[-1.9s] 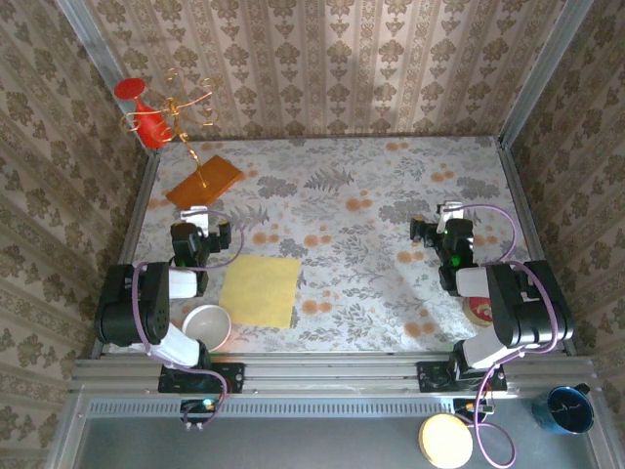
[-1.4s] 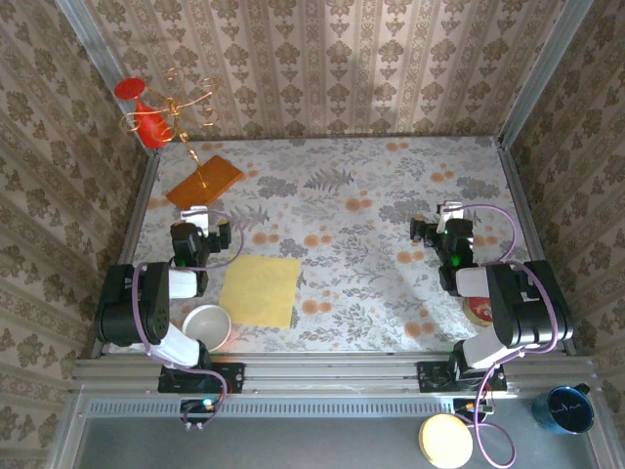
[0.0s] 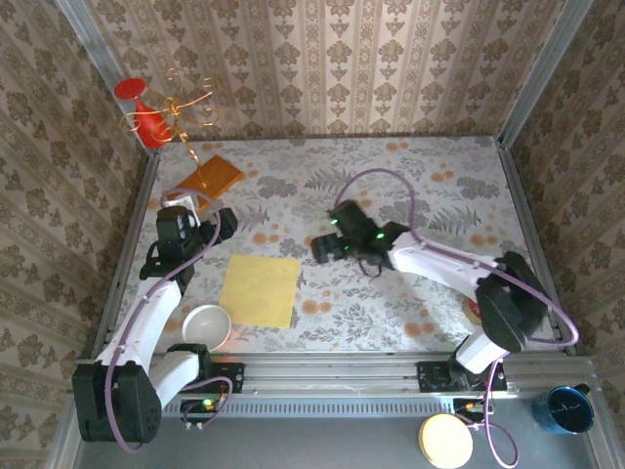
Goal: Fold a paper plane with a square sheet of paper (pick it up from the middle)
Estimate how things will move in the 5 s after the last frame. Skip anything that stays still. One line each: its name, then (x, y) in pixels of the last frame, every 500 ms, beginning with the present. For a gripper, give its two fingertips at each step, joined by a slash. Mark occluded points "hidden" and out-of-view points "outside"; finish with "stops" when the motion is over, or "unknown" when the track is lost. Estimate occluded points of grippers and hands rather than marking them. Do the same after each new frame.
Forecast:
yellow square paper: (260, 290) (275, 282) (291, 274) (305, 267) (317, 262) (330, 258) (331, 256) (323, 255) stops
robot's left gripper: (198, 225)/(229, 214) (196, 229)/(226, 217) (196, 232)/(226, 219) (215, 230)/(245, 219) (263, 231)/(292, 226) (311, 235)/(330, 233) (318, 247)/(334, 244) (306, 260)/(323, 254) (309, 244)/(339, 240) (294, 255)/(324, 248) (295, 255)/(322, 246)
robot's right gripper: (321, 245)/(354, 236) (285, 287)/(311, 264) (294, 284)/(317, 260) (353, 263)/(380, 246) (348, 246)/(374, 244) (365, 250)/(378, 256) (361, 243)/(370, 248) (347, 232)/(357, 237) (368, 216)/(387, 224) (362, 237)/(374, 242) (343, 252)/(352, 255)

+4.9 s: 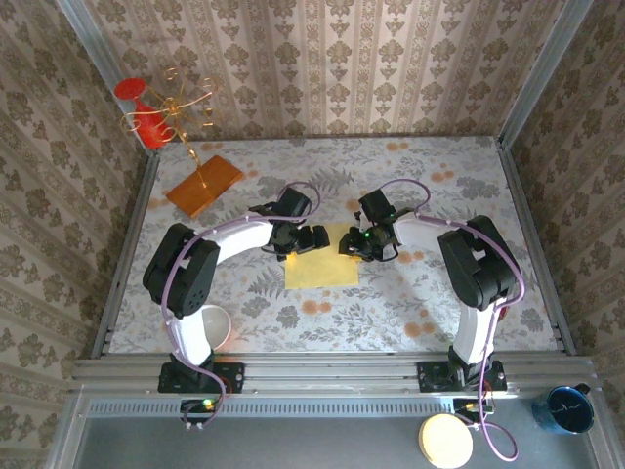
yellow square paper: (321, 256) (317, 255) (312, 253) (319, 230) (325, 211) (326, 211) (338, 223) (350, 236) (338, 249) (335, 262) (338, 267)
robot's left gripper: (295, 253)/(323, 245) (295, 255)/(322, 244) (296, 255)/(317, 247) (300, 236)/(309, 232) (319, 211)/(325, 208) (317, 212)/(322, 208) (316, 220)/(323, 214) (303, 235)/(322, 222) (287, 242)/(308, 228) (289, 256)/(311, 243) (309, 262)/(328, 256)
robot's right gripper: (343, 252)/(352, 255) (339, 251)/(346, 253) (326, 252)/(331, 254) (351, 223)/(363, 232) (335, 209)/(345, 220) (335, 209)/(338, 213) (339, 217)/(339, 217) (362, 223)/(363, 223) (338, 230)/(338, 230) (332, 254)/(333, 254) (338, 261)/(339, 261)

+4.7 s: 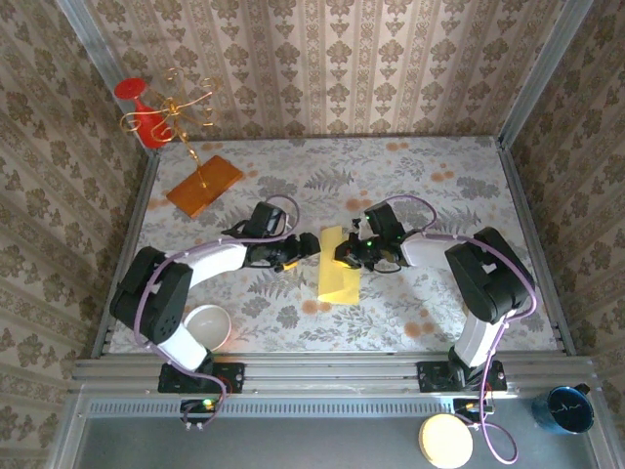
robot's left gripper: (298, 261)/(319, 251) (312, 264)/(329, 259) (322, 266)/(336, 263) (322, 268)/(334, 266) (322, 269)/(332, 268) (322, 270)/(331, 270) (321, 270)/(332, 270) (321, 271)/(332, 271) (321, 271)/(332, 271) (321, 271)/(331, 271) (317, 266)/(329, 266)
robot's right gripper: (334, 258)/(334, 258) (342, 263)/(343, 263) (346, 266)/(347, 267) (351, 258)/(358, 263) (373, 247)/(382, 253) (377, 252)/(385, 258) (376, 253)/(384, 258) (370, 255)/(377, 261) (353, 267)/(357, 270) (346, 270)/(347, 270) (343, 271)/(344, 271)

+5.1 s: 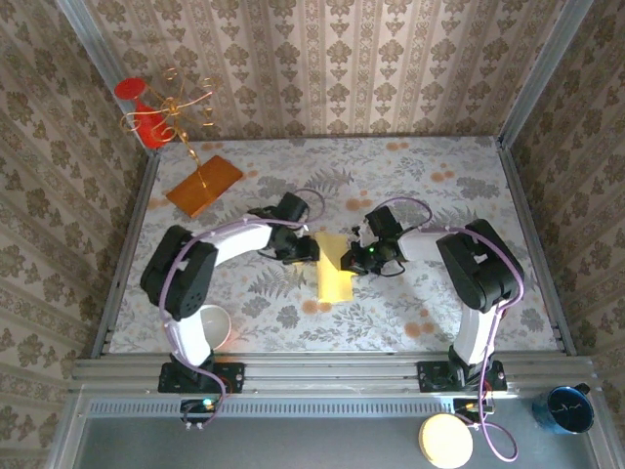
robot's left gripper: (303, 260)/(315, 259) (327, 255)/(333, 255) (334, 267)/(336, 267) (318, 274)/(320, 273) (327, 261)/(328, 261) (323, 265)/(325, 264) (313, 253)/(314, 253) (324, 252)/(325, 251) (312, 240)/(314, 239) (326, 246)/(328, 245) (306, 235)/(307, 234)

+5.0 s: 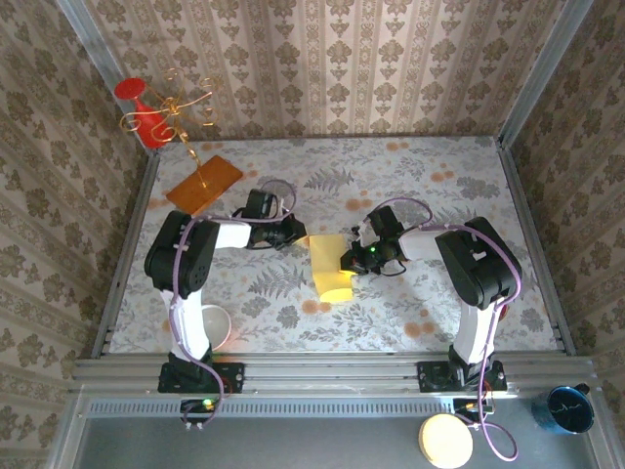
yellow square paper: (331, 268) (331, 268) (331, 268) (331, 268) (331, 268) (331, 267) (331, 267) (331, 267) (331, 267) (330, 268) (318, 277)
robot's left gripper: (306, 234)/(307, 234) (328, 238)/(329, 238) (317, 253)/(319, 252) (302, 242)/(303, 242) (327, 274)/(329, 274) (316, 283)/(318, 283) (326, 275)/(328, 275) (321, 292)/(322, 292) (323, 281)/(324, 280) (323, 297)/(324, 297) (305, 292)/(307, 291)

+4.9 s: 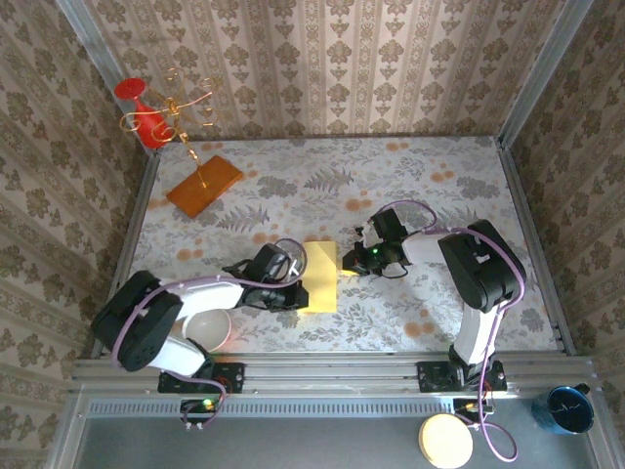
yellow square paper: (318, 277) (318, 277) (323, 270) (328, 263) (329, 260) (329, 259) (328, 258) (328, 258) (327, 257) stops
robot's left gripper: (307, 303)/(309, 303) (301, 278)/(306, 276) (315, 267)/(321, 264) (325, 252)/(330, 250) (322, 249)/(324, 249) (321, 269)/(323, 269) (316, 279)/(317, 278) (316, 278)/(317, 277) (316, 286)/(317, 285) (304, 276)/(305, 276) (312, 249)/(317, 247)
robot's right gripper: (344, 269)/(345, 269) (350, 257)/(353, 258) (344, 264)/(348, 266) (352, 255)/(356, 256) (339, 251)/(340, 252) (336, 260)/(337, 260) (335, 259)/(336, 259) (335, 259)/(336, 259) (335, 259)/(336, 259) (331, 252)/(332, 253) (342, 252)/(353, 257)

